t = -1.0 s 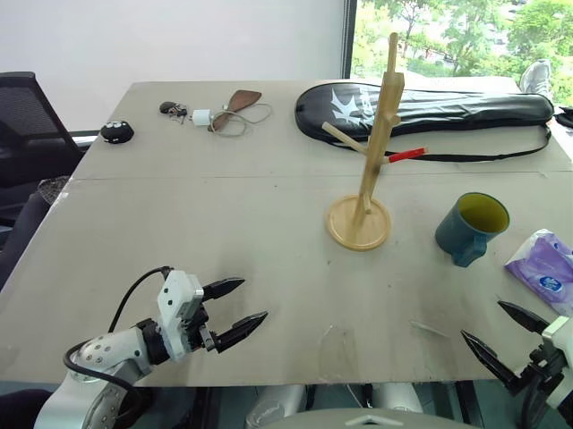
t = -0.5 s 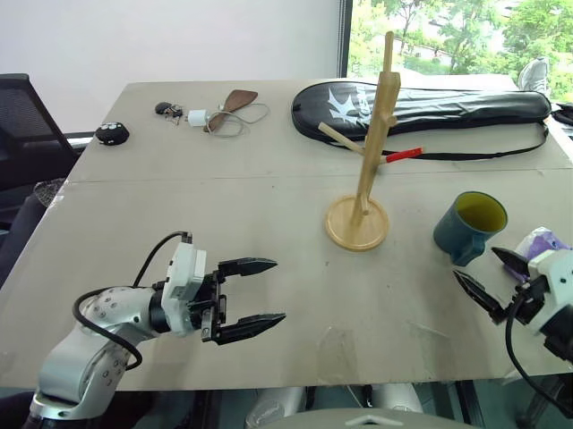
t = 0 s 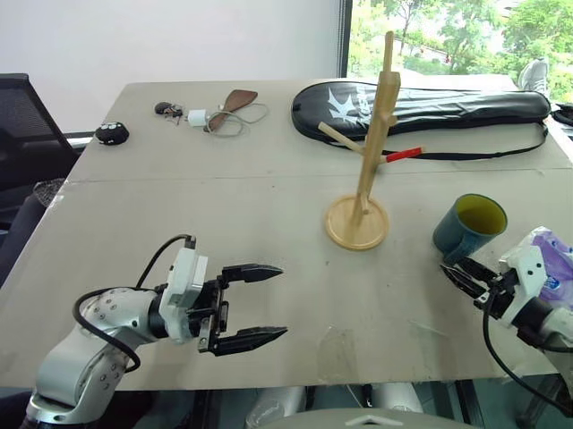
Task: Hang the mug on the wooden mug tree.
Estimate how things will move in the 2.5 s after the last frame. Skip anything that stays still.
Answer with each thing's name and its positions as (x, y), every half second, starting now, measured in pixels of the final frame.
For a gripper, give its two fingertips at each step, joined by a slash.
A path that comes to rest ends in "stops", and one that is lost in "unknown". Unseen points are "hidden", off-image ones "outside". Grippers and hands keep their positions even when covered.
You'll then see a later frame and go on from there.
teal mug with yellow-green interior: (470, 229) (476, 213) (470, 147) (437, 138) (422, 154) (410, 185)
wooden mug tree: (371, 165) (371, 165) (371, 165) (371, 165) (375, 166) (383, 168)
left gripper: (283, 271)/(287, 329) (278, 258)/(286, 317) (267, 221)/(285, 277) (261, 229)/(281, 286) (260, 234)/(283, 284) (262, 241)/(286, 282)
right gripper: (441, 265)/(453, 258) (434, 240)/(439, 238) (421, 191)/(427, 188) (397, 183)/(402, 180) (409, 206)/(420, 191) (437, 247)/(459, 213)

